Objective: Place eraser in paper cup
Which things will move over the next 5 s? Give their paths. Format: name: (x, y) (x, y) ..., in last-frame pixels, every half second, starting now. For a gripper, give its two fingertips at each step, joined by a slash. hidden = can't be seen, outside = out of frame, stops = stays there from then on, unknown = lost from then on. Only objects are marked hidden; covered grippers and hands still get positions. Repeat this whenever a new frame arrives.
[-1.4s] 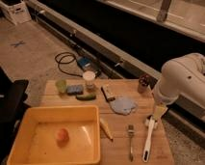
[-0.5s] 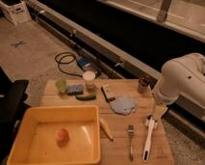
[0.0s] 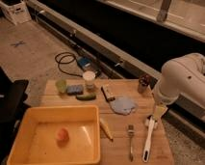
robot's right gripper: (154, 118)/(152, 93) (154, 118)/(152, 93) (148, 113)/(144, 88) (133, 104)/(129, 82) (130, 101)/(127, 80) (130, 101)/(127, 80) (123, 97)/(121, 77) (118, 96)/(118, 78) (112, 99)/(113, 81) (111, 99)/(113, 81) (110, 97)/(114, 81)

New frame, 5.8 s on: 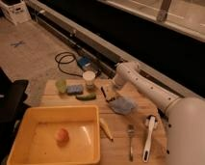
whiteboard eraser: (108, 93) (108, 93) (107, 93) (106, 88) (105, 83) (105, 77) (100, 71) (91, 72) (86, 71) (86, 71) (88, 72)
robot's right gripper: (107, 98)/(114, 85) (106, 100)/(112, 87) (105, 99)/(109, 91) (106, 93)/(107, 92) (110, 85)/(110, 84) (112, 77)/(113, 76) (106, 73)/(107, 72) (97, 73)/(98, 72) (93, 73)/(93, 72) (93, 72)/(93, 71) (93, 77)/(95, 68)

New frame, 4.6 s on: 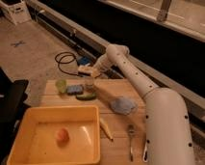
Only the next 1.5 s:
robot's right gripper: (93, 72)/(93, 71) (93, 78)/(96, 68) (93, 81)/(98, 67) (94, 80)/(98, 65)

